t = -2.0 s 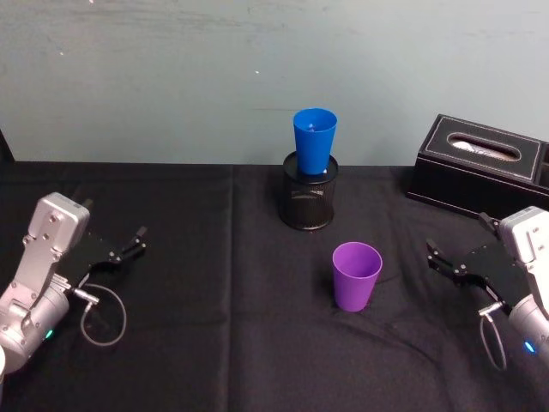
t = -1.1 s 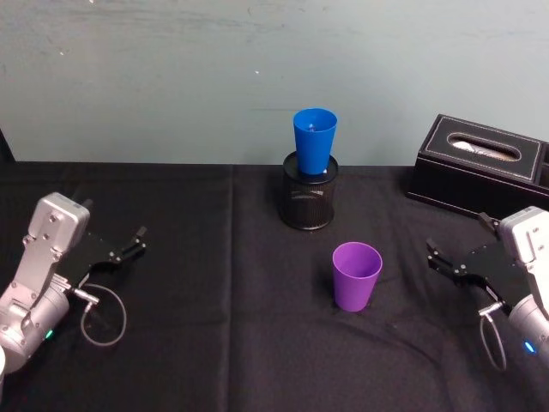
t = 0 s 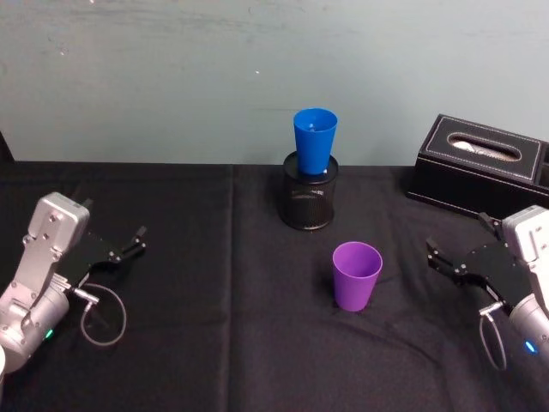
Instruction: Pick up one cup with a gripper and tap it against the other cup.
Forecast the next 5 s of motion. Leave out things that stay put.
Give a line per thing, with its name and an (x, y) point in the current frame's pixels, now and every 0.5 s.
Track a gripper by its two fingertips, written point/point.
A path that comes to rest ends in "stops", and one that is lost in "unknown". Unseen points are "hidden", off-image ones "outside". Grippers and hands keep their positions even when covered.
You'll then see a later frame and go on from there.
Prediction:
robot's right gripper: (430, 245)/(479, 220) (424, 247)/(472, 222) (419, 252)/(466, 228) (396, 275)/(438, 247) (376, 296)/(413, 263) (363, 296)/(401, 265) (349, 290)/(387, 258) (340, 285)/(376, 253) (330, 285)/(365, 253) (330, 284)/(365, 252) (334, 280)/(361, 255)

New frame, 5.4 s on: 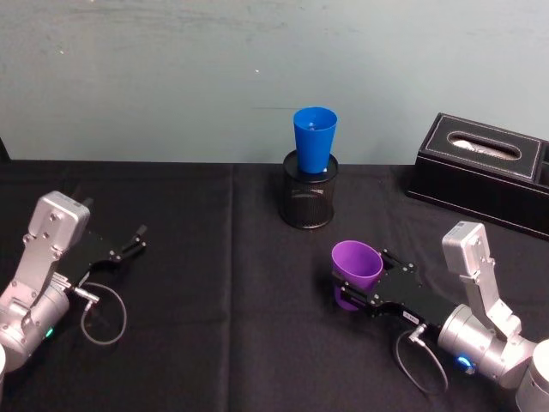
purple plastic cup: (356, 275) (356, 275) (356, 275) (355, 270) (356, 256) (359, 227) (362, 193) (358, 168) (353, 154) (348, 146) (344, 140)
robot's right gripper: (334, 279)/(360, 256) (334, 279)/(360, 256) (334, 279)/(360, 256) (334, 279)/(360, 255) (334, 263)/(361, 238) (336, 233)/(365, 209) (340, 193)/(372, 171) (334, 167)/(367, 148) (330, 156)/(362, 137) (324, 147)/(355, 129) (321, 141)/(352, 123)

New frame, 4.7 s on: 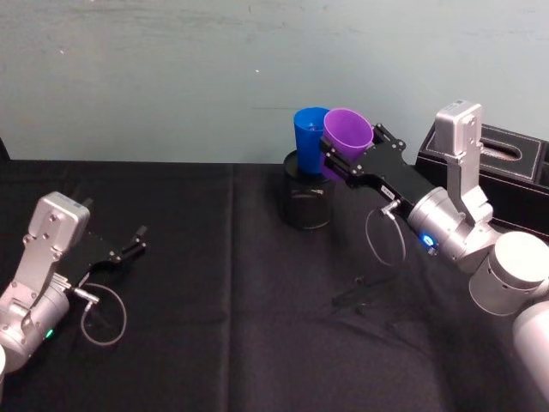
purple plastic cup: (346, 142) (343, 139) (341, 135) (341, 134) (340, 133) (348, 142) (352, 152) (349, 159) (351, 165) (351, 173) (354, 192)
robot's right gripper: (322, 144)/(353, 126) (320, 139)/(351, 121) (318, 133)/(348, 116) (317, 131)/(346, 114) (317, 131)/(347, 114) (326, 140)/(355, 122) (329, 151)/(359, 132) (326, 159)/(356, 139) (327, 165)/(357, 145) (328, 173)/(357, 152) (330, 191)/(358, 169)

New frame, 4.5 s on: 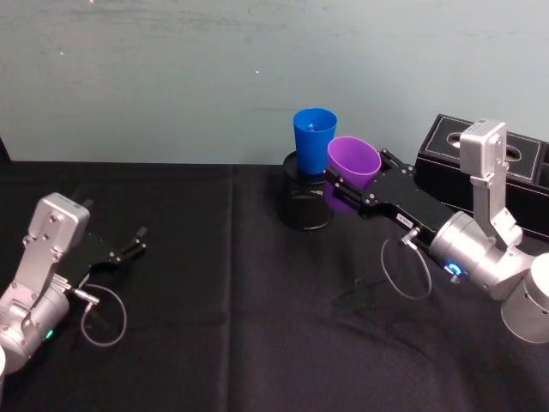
purple plastic cup: (351, 173) (354, 192) (356, 210) (358, 228) (357, 244) (353, 257) (352, 262) (351, 266) stops
robot's right gripper: (328, 173)/(357, 152) (330, 191)/(358, 169) (334, 214)/(362, 191) (335, 232)/(362, 208) (335, 249)/(362, 226) (331, 260)/(356, 238) (331, 264)/(356, 242) (329, 269)/(354, 246) stops

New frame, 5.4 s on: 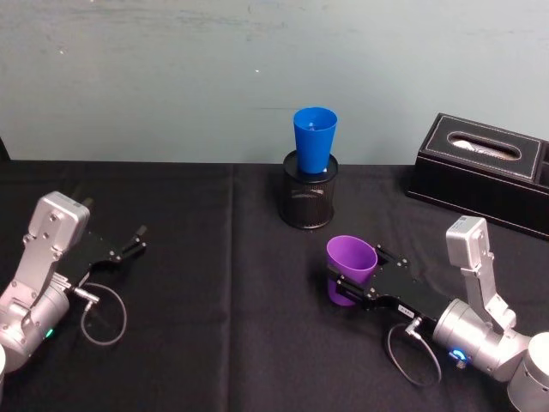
robot's right gripper: (329, 273)/(354, 250) (329, 272)/(354, 250) (329, 272)/(354, 250) (325, 277)/(359, 247) (325, 276)/(359, 246) (324, 270)/(358, 238) (327, 260)/(362, 228) (328, 254)/(364, 222) (329, 254)/(365, 222) (345, 240)/(384, 213) (371, 225)/(414, 204)

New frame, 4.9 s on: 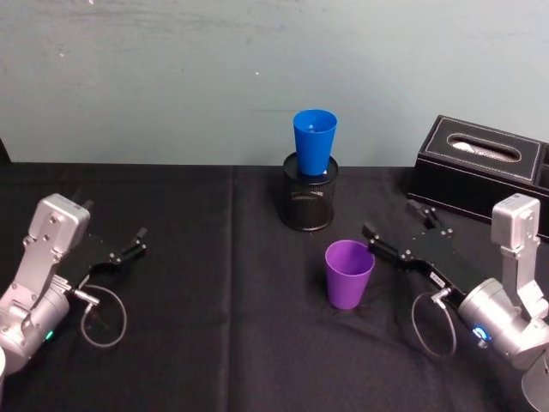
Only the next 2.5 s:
robot's right gripper: (365, 228)/(407, 206) (381, 226)/(425, 208) (388, 238)/(431, 222) (386, 247)/(428, 232) stops

